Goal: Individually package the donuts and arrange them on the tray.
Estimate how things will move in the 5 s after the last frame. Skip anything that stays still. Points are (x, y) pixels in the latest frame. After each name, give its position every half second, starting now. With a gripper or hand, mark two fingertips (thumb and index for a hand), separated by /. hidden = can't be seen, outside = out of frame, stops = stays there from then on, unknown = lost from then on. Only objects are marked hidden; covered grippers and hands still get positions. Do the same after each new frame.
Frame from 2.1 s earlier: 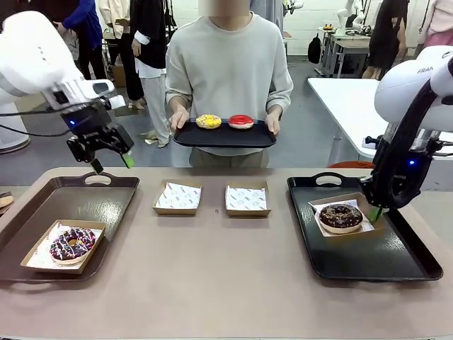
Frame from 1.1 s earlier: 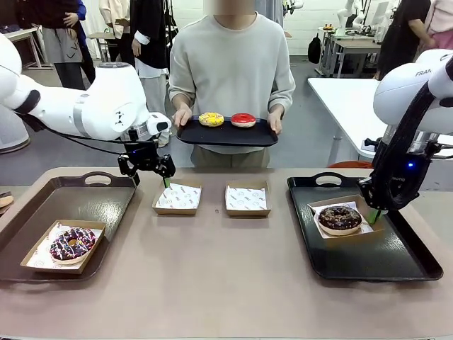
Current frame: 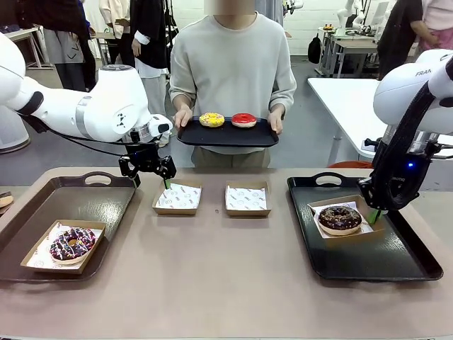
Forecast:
chocolate sprinkle donut: (340, 220) (341, 222) (341, 227) (340, 234) (341, 240) stops
paper-lined cardboard box: (346, 220) (347, 220) (348, 226) (347, 232) (348, 239) stops
paper-lined cardboard box: (178, 198) (178, 198) (178, 198) (178, 198) (178, 198) (178, 198) (179, 198) (180, 193) (181, 169) (185, 157) (188, 149)
hand on the left: (183, 125)/(178, 129) (183, 125)/(178, 129) (183, 125)/(178, 129) (183, 126)/(178, 130) (183, 125)/(177, 129) (182, 125)/(176, 128) (182, 123)/(176, 127) (186, 121)/(177, 126) (190, 117)/(181, 128) (197, 124)/(203, 129) (197, 130)/(212, 133)
robot's left gripper: (167, 187)/(140, 186) (168, 189)/(140, 188) (171, 192)/(143, 192) (175, 194)/(148, 195) (163, 197)/(163, 197) (163, 193)/(160, 193) (161, 194)/(161, 194) (161, 190)/(161, 190) (160, 155)/(160, 155) (165, 139)/(164, 139) (168, 141)/(168, 141)
robot's right gripper: (373, 222)/(372, 222) (374, 222)/(373, 222) (374, 228)/(373, 228) (373, 234)/(372, 234) (389, 237)/(356, 233) (389, 237)/(355, 233) (388, 236)/(352, 231) (387, 231)/(355, 218) (447, 210)/(434, 176) outside outside

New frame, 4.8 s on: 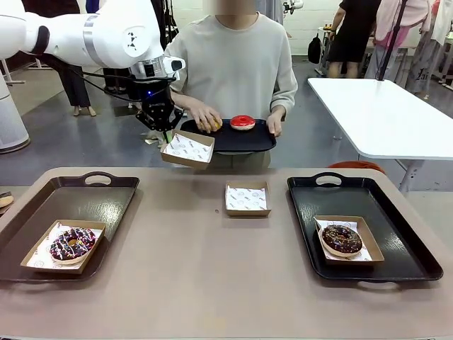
paper-lined cardboard box: (188, 149) (188, 149) (188, 149) (188, 150) (188, 150) (188, 150) (173, 143) (131, 138) (94, 155) (79, 170) (75, 175)
yellow frosted donut: (210, 123) (202, 131) (194, 139) (192, 146) (192, 150) (192, 151) (178, 144) (138, 140) (101, 158) (87, 173) (83, 178)
hand on the left: (200, 127)/(216, 130) (192, 135)/(207, 138) (183, 142)/(197, 146) (185, 133)/(196, 136) (188, 120)/(193, 120) (181, 128)/(175, 131) (178, 126)/(172, 131) (180, 125)/(173, 130) (183, 127)/(177, 130) stops
robot's left gripper: (168, 141)/(168, 141) (168, 140)/(168, 140) (168, 139)/(168, 139) (168, 140)/(168, 140) (168, 140)/(168, 140) (168, 140)/(168, 140) (166, 137)/(165, 137) (110, 123)/(110, 123) (72, 146)/(72, 146) (56, 164)/(56, 164) (55, 166)/(54, 166)
robot's right gripper: outside outside outside outside outside outside outside (393, 162)/(377, 130) (324, 165)/(301, 144) (298, 183)/(271, 169) (292, 192)/(264, 180)

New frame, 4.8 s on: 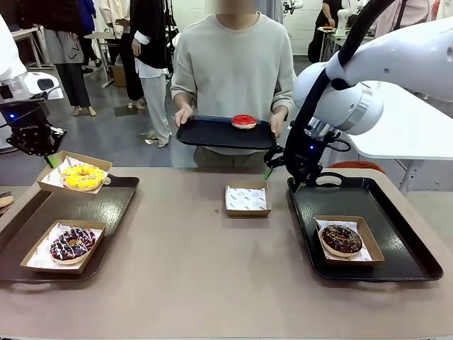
paper-lined cardboard box: (75, 174) (74, 176) (72, 178) (71, 180) (67, 186) (66, 192) (69, 194) (73, 197) (73, 200) stops
yellow frosted donut: (83, 177) (82, 179) (80, 181) (79, 183) (75, 188) (73, 194) (76, 197) (80, 200) (80, 203) stops
robot's left gripper: (54, 166)/(53, 166) (55, 166)/(54, 166) (55, 166)/(54, 166) (51, 171)/(51, 171) (45, 175)/(44, 175) (48, 182)/(47, 182) (51, 185)/(50, 185) (54, 189)/(54, 189) (55, 192)/(54, 192) (66, 190)/(42, 190) (65, 191)/(44, 192)
robot's right gripper: (292, 191)/(265, 178) (292, 192)/(265, 179) (292, 192)/(265, 179) (291, 189)/(263, 180) (283, 187)/(255, 184) (278, 192)/(250, 189) (279, 199)/(251, 196) (279, 202)/(251, 199) (279, 203)/(252, 200) (275, 203)/(255, 202) (266, 203)/(262, 203)

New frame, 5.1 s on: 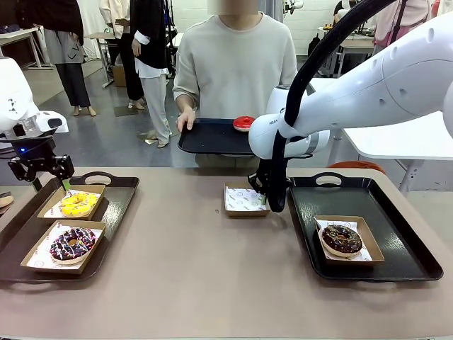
paper-lined cardboard box: (246, 200) (246, 200) (247, 181) (248, 152) (245, 148) (243, 150) (243, 151) (243, 151) (253, 143) (271, 129) (307, 119)
red glazed donut: (245, 124) (245, 123) (244, 122) (243, 122) (241, 121) (239, 123) (240, 136) (241, 149) (251, 141) (267, 127) (299, 118)
small black serving tray: (228, 137) (228, 135) (227, 135) (227, 135) (225, 136) (224, 136) (225, 136) (226, 137) (223, 138) (217, 141) (217, 142)
hand on the left: (189, 129)/(180, 132) (189, 127)/(180, 130) (193, 123)/(192, 123) (215, 123)/(226, 118) (235, 127)/(247, 126) (232, 129)/(245, 128) (230, 140)/(244, 139) (228, 152)/(243, 149) (201, 135)/(206, 133) (182, 137)/(180, 137) (173, 137)/(167, 139)
hand on the right: (275, 134)/(280, 138) (275, 133)/(280, 137) (274, 132)/(279, 137) (273, 133)/(278, 137) (271, 133)/(276, 138) (270, 134)/(275, 138) (271, 134)/(276, 138) (272, 134)/(277, 138) (268, 136)/(273, 140) (264, 139)/(269, 143) (264, 139)/(269, 143)
robot's left gripper: (66, 190)/(42, 191) (68, 187)/(37, 189) (67, 168)/(40, 178) outside outside outside stops
robot's right gripper: (265, 203)/(263, 203) (264, 202)/(264, 202) (268, 180)/(267, 180) (272, 150)/(271, 150) (266, 148)/(265, 148) (265, 151)/(265, 151) (265, 151)/(264, 150) (265, 151)/(264, 150) (265, 151)/(264, 150) (274, 138)/(274, 138) (330, 117)/(330, 117)

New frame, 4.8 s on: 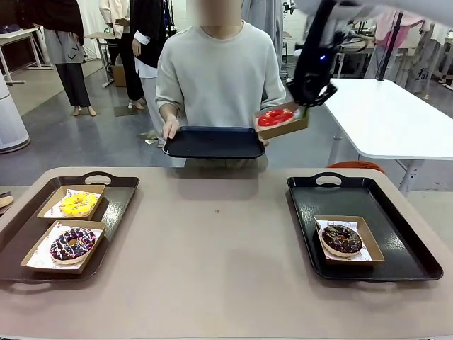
paper-lined cardboard box: (281, 120) (333, 127) (346, 145) (346, 151) (345, 157) (353, 173) (356, 185) (352, 189) (349, 193) (348, 196) (348, 197)
red glazed donut: (276, 119) (325, 127) (339, 146) (339, 152) (338, 157) (346, 175) (350, 188) (347, 191) (343, 194) stops
small black serving tray: (214, 142) (226, 137) (260, 129) (296, 119) (328, 115) (350, 117) (362, 120) (370, 124) (378, 129) (382, 131) (383, 131)
hand on the left: (171, 137)/(165, 140) (180, 133)/(173, 137) (216, 130)/(212, 136) (266, 126)/(262, 131) (315, 126)/(310, 131) (357, 131)/(350, 136) (374, 136)/(368, 140) (376, 138)/(372, 143) (378, 141)/(377, 147) (381, 142)/(381, 148) (385, 142)/(385, 148)
hand on the right: (261, 140)/(266, 144) (271, 132)/(276, 136) (293, 118)/(300, 121) (310, 105)/(318, 108) (322, 100)/(331, 102) (333, 103)/(340, 104) (342, 107)/(349, 107) (350, 110)/(356, 110) (357, 114)/(364, 114) stops
robot's right gripper: (305, 120)/(304, 120) (357, 126)/(356, 126) (367, 146)/(367, 146) (363, 153)/(363, 153) (363, 153)/(363, 153) (371, 173)/(370, 173) (377, 193)/(376, 193) (372, 199)/(372, 199) (367, 197)/(366, 197) (365, 200)/(365, 200) (377, 201)/(355, 196)

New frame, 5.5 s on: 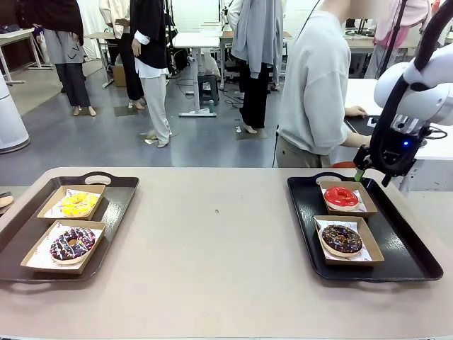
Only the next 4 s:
robot's right gripper: (381, 187)/(357, 182) (390, 177)/(360, 171) (389, 179)/(360, 173) (389, 179)/(360, 172) (387, 172)/(358, 163) (428, 110)/(421, 74) outside outside outside

